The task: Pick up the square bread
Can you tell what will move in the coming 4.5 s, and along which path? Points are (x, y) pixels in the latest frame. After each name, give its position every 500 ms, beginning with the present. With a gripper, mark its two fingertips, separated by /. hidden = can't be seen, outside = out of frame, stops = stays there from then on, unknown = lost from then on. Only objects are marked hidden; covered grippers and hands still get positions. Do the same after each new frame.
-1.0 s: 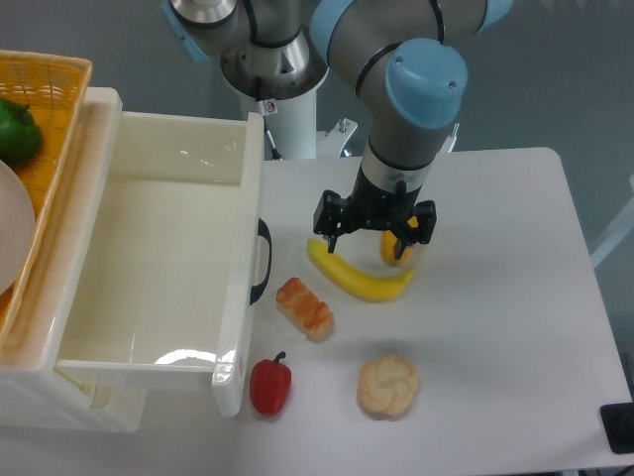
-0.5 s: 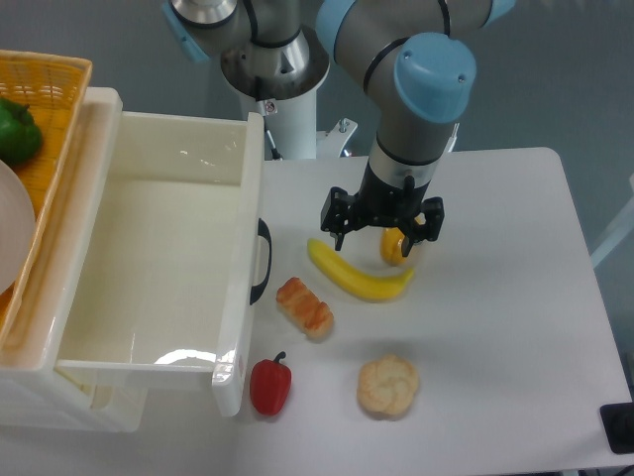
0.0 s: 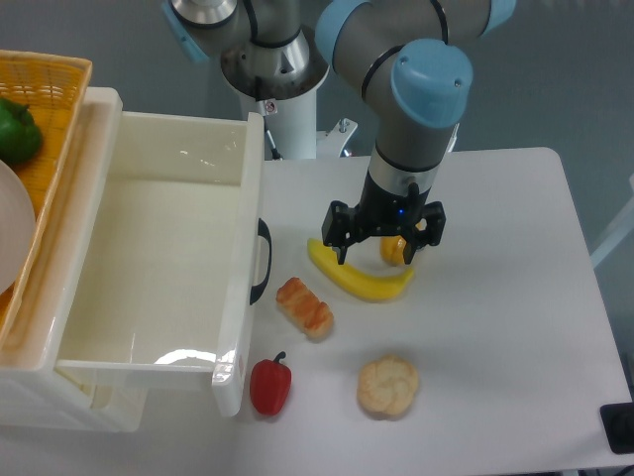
gripper: (404, 260)/(344, 259) (403, 273)/(343, 276) (386, 279)/(333, 288) (374, 273)/(326, 289) (354, 285)/(309, 306) (334, 297)/(289, 317) (331, 301)/(287, 321) (323, 310)/(296, 322) (311, 317)/(311, 317) (321, 320)/(321, 320)

